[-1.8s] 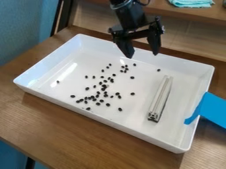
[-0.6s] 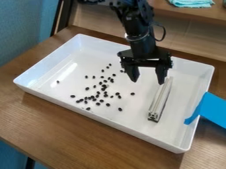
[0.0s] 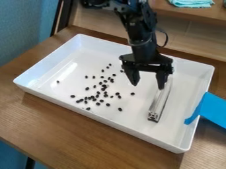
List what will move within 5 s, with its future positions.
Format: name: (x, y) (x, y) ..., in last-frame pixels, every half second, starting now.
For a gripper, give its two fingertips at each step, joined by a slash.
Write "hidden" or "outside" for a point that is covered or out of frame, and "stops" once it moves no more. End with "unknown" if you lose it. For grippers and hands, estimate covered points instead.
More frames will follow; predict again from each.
silver aluminium bar: (161, 98) (161, 98) (161, 98) (157, 96) (134, 90) (104, 86) (76, 75) (52, 72) (52, 51) (110, 57) (147, 70)
black beans: (105, 87) (105, 87) (105, 87) (105, 87) (104, 87) (96, 86) (79, 80) (68, 77) stops
black robot gripper: (135, 86)/(161, 89) (142, 93)/(168, 98) (148, 100)/(167, 104) (147, 101)/(161, 105) (125, 95)/(137, 98) (96, 89)/(107, 93) (68, 78)/(79, 82) (43, 74)/(54, 78) (42, 53)/(54, 57) (101, 60)/(113, 64) (138, 74)/(151, 79)

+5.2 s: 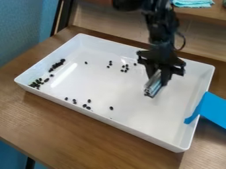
silver aluminium bar: (160, 77) (158, 81) (147, 76) (135, 71) (120, 68) (104, 65) (83, 61) (66, 54) (61, 39) (101, 62) (134, 81)
black beans: (66, 77) (66, 77) (66, 77) (66, 77) (63, 77) (60, 76) (56, 75) stops
black robot gripper: (151, 80)/(164, 85) (149, 85)/(161, 89) (137, 80)/(149, 84) (126, 75)/(138, 79) (111, 71)/(122, 76) (95, 68)/(106, 72) (74, 64)/(85, 67) (57, 57)/(69, 60) (52, 42)/(64, 46) (92, 66)/(105, 70) (125, 87)/(139, 90)

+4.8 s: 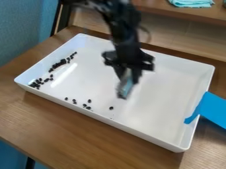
silver aluminium bar: (131, 75) (139, 91) (129, 95) (111, 90) (83, 85) (59, 77) (46, 71) (63, 57) (81, 73) (90, 78) (70, 71)
black beans: (54, 75) (54, 75) (54, 75) (54, 75) (53, 74) (51, 74) (50, 73) (50, 73) (50, 73) (55, 69) (56, 68)
white plastic tray: (121, 87) (121, 87) (121, 87) (121, 87) (121, 87) (121, 88) (121, 88) (121, 88) (121, 88) (124, 85) (125, 84)
black robot gripper: (122, 81)/(135, 84) (130, 96)/(144, 99) (120, 100)/(134, 103) (102, 95)/(115, 98) (73, 89)/(86, 93) (50, 80)/(63, 84) (37, 74)/(50, 79) (54, 60)/(67, 64) (73, 76)/(85, 80) (81, 81)/(93, 85) (61, 73)/(73, 78)

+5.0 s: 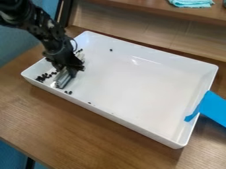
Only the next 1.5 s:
silver aluminium bar: (70, 71) (57, 71) (74, 67) (96, 65)
black beans: (56, 68) (54, 70) (53, 71) (53, 71)
black robot gripper: (61, 73)/(73, 78) (48, 73)/(59, 78) (65, 69)/(77, 73) (87, 68)/(98, 72)

